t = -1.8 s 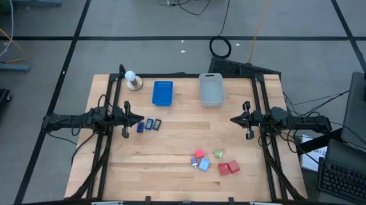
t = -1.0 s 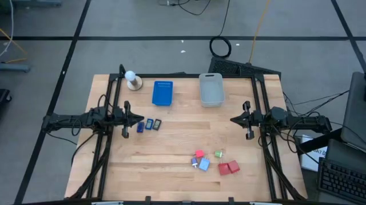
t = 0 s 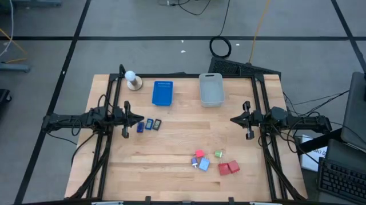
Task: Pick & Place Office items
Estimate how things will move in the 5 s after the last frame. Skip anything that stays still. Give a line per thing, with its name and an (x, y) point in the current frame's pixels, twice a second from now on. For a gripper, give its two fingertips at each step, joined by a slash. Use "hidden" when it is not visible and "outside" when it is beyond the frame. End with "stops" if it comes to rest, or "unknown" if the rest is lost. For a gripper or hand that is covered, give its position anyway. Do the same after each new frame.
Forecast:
robot's right gripper: (229, 121)/(229, 121) (229, 121)/(229, 121) (229, 121)/(229, 121) (229, 121)/(229, 121) (231, 119)/(231, 119) (230, 127)/(230, 127) (234, 142)/(234, 142) (229, 155)/(227, 153) (219, 166)/(215, 156) (230, 168)/(229, 160) (233, 184)/(231, 176)

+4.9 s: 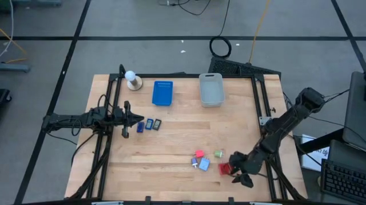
red charger: (234, 166) hidden (234, 166) (234, 163) (233, 162) (232, 161) (228, 160) (226, 163) (224, 166) stops
robot's right gripper: (232, 183)/(231, 175) (237, 186)/(236, 179) (242, 178)/(242, 170) (241, 171)/(241, 163) (242, 159)/(243, 151) (241, 157)/(242, 148) (228, 154)/(228, 145) (216, 162)/(216, 151) (226, 166)/(223, 155) stops

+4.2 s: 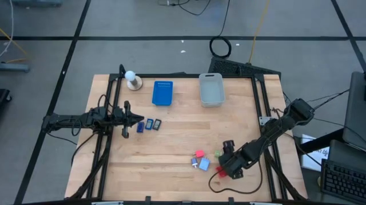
red charger: (222, 168) (222, 168) (222, 168) (222, 169) (222, 169) (222, 169) hidden hidden hidden (216, 140) (217, 133)
robot's right gripper: (227, 166)/(224, 154) (230, 164)/(227, 154) (227, 165)/(223, 154) (226, 164)/(223, 155) (227, 163)/(224, 155) (227, 163)/(224, 154) (228, 161)/(226, 153) (225, 156)/(224, 148) (217, 151)/(217, 142) (212, 144)/(213, 135) (213, 138)/(214, 130)

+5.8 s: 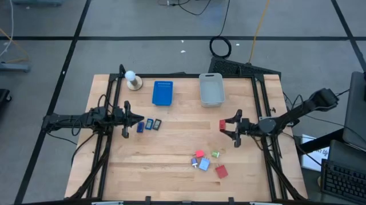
red charger: (222, 125) (225, 117) (226, 105) (226, 100) (218, 93) (210, 83) (208, 79) (208, 85) (208, 88) stops
robot's right gripper: (220, 129)/(221, 121) (222, 122)/(224, 114) (223, 109)/(227, 102) (223, 104)/(227, 98) (210, 96)/(214, 91) (206, 84)/(210, 79) (204, 81)/(208, 77) (204, 87)/(209, 83) (205, 90)/(209, 86) (205, 90)/(210, 85) (203, 88)/(208, 82)

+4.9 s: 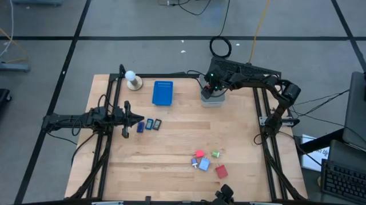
robot's right gripper: (203, 89)/(208, 83) (203, 88)/(208, 82) (201, 108)/(204, 100) (202, 130)/(202, 121) (209, 139)/(208, 130) (223, 152)/(218, 143) (234, 160)/(227, 152) (233, 166)/(226, 157) (226, 180)/(219, 171) (218, 170)/(213, 160) (219, 167)/(220, 157)

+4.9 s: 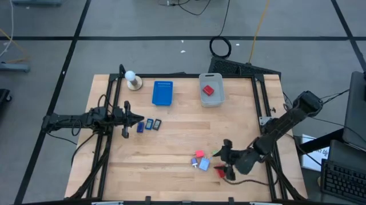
red charger: (221, 171) (221, 171) hidden (222, 165) (222, 161) (222, 161) hidden hidden hidden hidden hidden
robot's right gripper: (215, 167)/(215, 156) (218, 185)/(218, 176) (220, 188)/(221, 180) (227, 173)/(229, 164) (230, 164)/(230, 156) (224, 163)/(221, 153) (223, 165)/(219, 154) (226, 164)/(222, 155) (225, 163)/(223, 155) stops

